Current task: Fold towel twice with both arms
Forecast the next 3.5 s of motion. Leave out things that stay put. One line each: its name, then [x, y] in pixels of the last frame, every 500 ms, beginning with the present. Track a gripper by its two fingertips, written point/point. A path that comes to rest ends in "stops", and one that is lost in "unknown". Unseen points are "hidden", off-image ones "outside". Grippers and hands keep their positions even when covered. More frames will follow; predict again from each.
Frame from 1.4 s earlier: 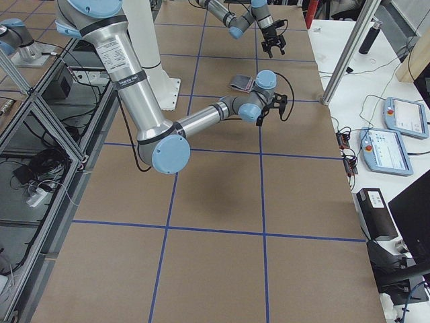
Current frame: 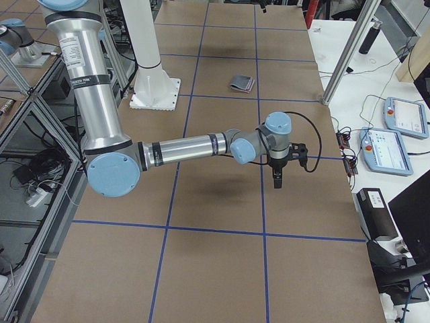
robot's left gripper: [264, 3]/[263, 10] [257, 1]/[257, 8] outside outside outside stops
robot's right gripper: [276, 168]/[277, 186] [272, 179]/[271, 199] [252, 176]/[250, 198] [235, 182]/[231, 205] [232, 182]/[227, 205] [230, 187]/[225, 209] [227, 193]/[224, 216] [227, 194]/[225, 218]

